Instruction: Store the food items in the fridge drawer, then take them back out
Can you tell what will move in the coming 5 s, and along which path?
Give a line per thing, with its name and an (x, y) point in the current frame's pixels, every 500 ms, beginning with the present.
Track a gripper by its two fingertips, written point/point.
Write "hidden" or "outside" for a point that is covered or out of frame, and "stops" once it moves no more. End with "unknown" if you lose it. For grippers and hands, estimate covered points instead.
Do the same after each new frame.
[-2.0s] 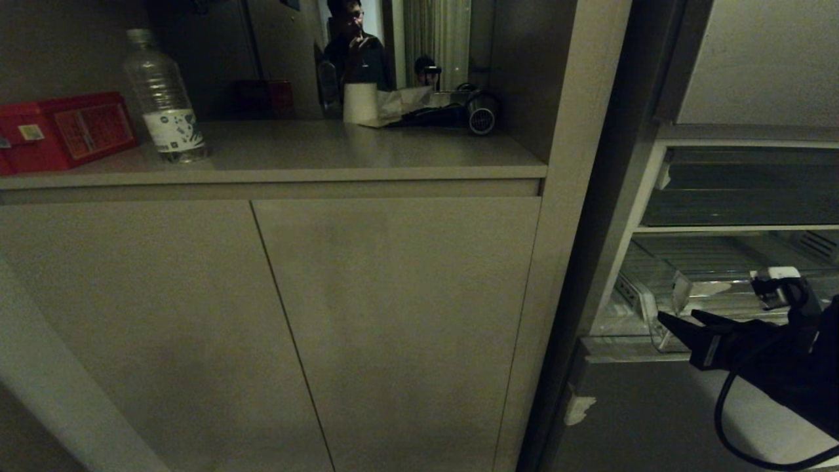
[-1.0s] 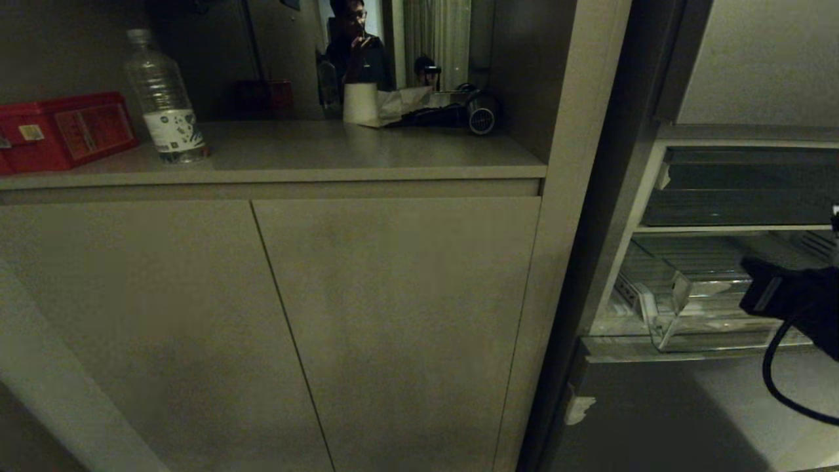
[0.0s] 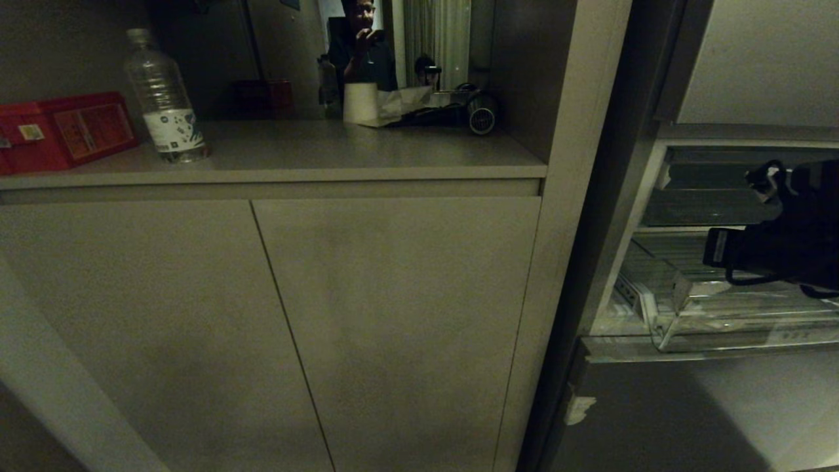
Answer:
clear plastic fridge drawer: (758, 288) (758, 289) (760, 292) (765, 307) (771, 323) (776, 336) stops
robot's right gripper: (709, 246)/(710, 247) (697, 258)/(698, 258) (721, 269)/(722, 269) (752, 291)/(754, 292) (781, 323)/(783, 324) (801, 353)/(803, 353) (805, 328)/(807, 329) (769, 266)/(771, 266) (822, 286)/(824, 286) outside outside

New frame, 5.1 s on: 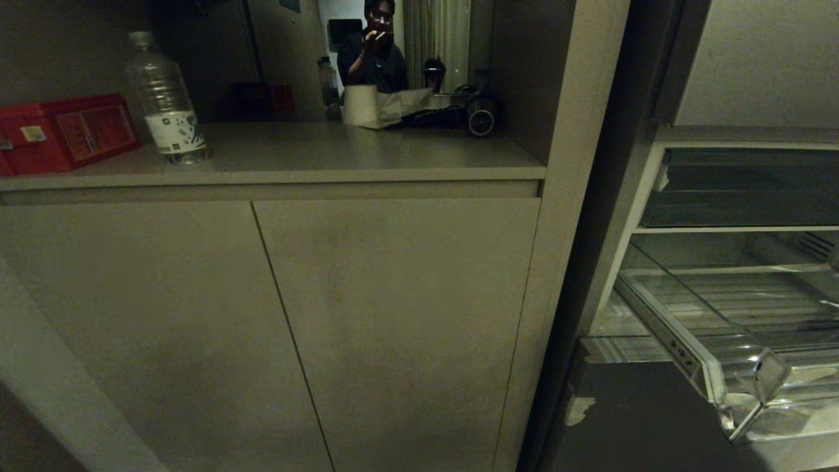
clear plastic fridge drawer: (776, 336) (776, 336) (776, 336) (776, 336) (776, 336) (770, 336) (735, 338) (692, 336) (612, 324) (532, 313) (418, 313)

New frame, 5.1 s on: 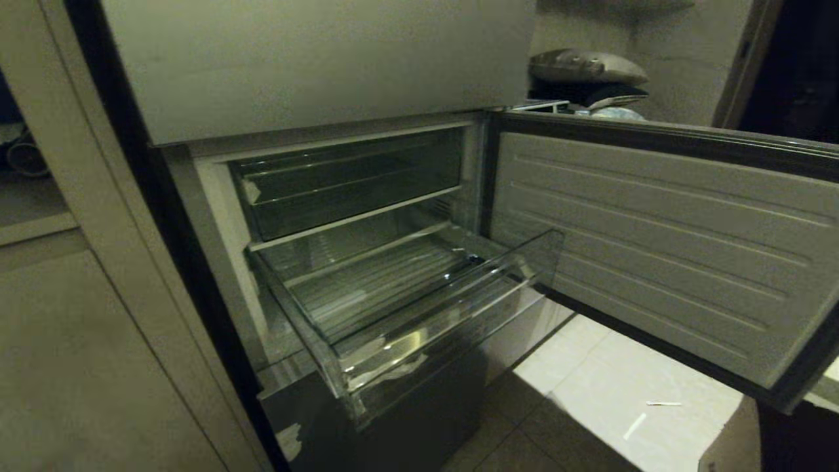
clear plastic fridge drawer: (401, 313) (270, 334) (187, 350) stops
robot's right gripper: outside outside outside outside outside outside outside (818, 258)/outside (788, 265)/outside (776, 274)/outside (771, 280)/outside

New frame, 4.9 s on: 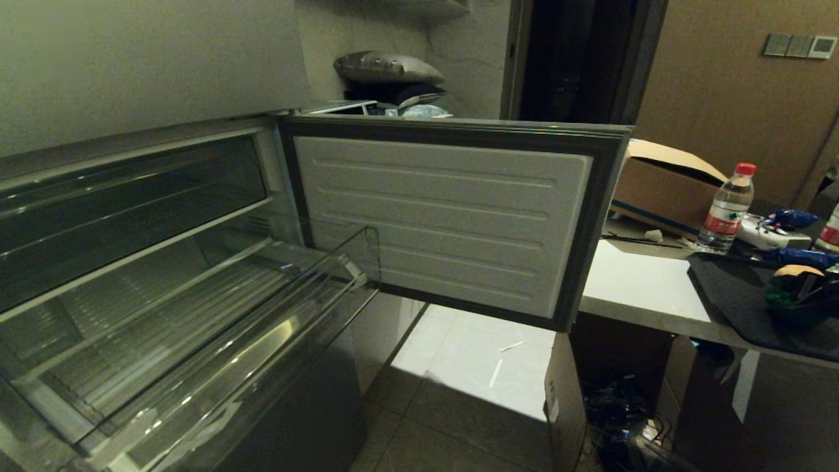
green bell pepper: (801, 302) (801, 300) (801, 300) (801, 300) (801, 300) (801, 300) (801, 301) (801, 302) (801, 302) (805, 293) (827, 320)
robot's right gripper: (771, 280)/outside (769, 282)/(838, 304) (768, 282)/(837, 304) (767, 279)/(835, 300) (769, 277)/(838, 299) (768, 278)/(836, 299) (765, 279)/(832, 300) (762, 282)/(829, 302) (768, 284)/(817, 299) (776, 277)/(827, 292) (797, 289)/outside

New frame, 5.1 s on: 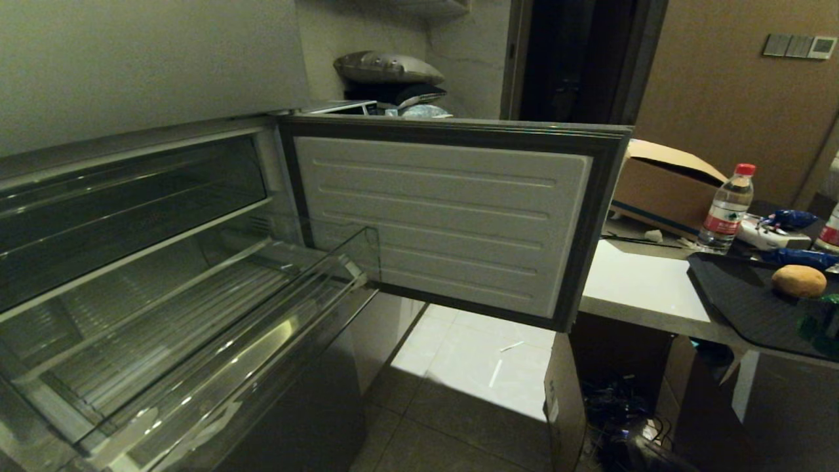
clear plastic fridge drawer: (193, 350) (193, 350) (193, 350) (193, 350) (193, 350) (193, 350) (210, 346) (303, 329) (434, 312) (560, 316) (660, 331)
robot's right gripper: (809, 304)/outside outside outside outside outside outside outside stops

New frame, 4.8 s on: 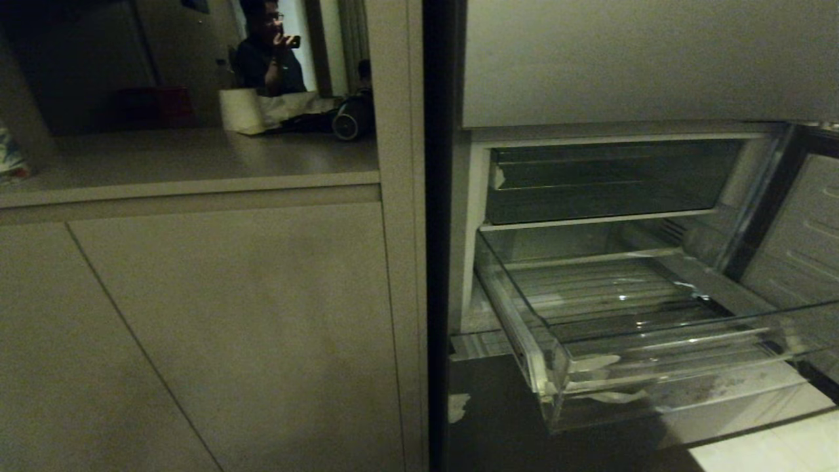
clear plastic fridge drawer: (637, 325) (694, 341) (721, 360) (706, 385) (699, 397) stops
green bell pepper: hidden hidden hidden hidden hidden (829, 468) (784, 396) (728, 365) (696, 358) (687, 365) (678, 372)
robot's right gripper: outside outside outside outside outside (822, 471)/outside (741, 375)/(803, 367) (676, 332)/(727, 331) (660, 342)/(708, 342) (653, 351)/(700, 351) (647, 359)/(693, 360)

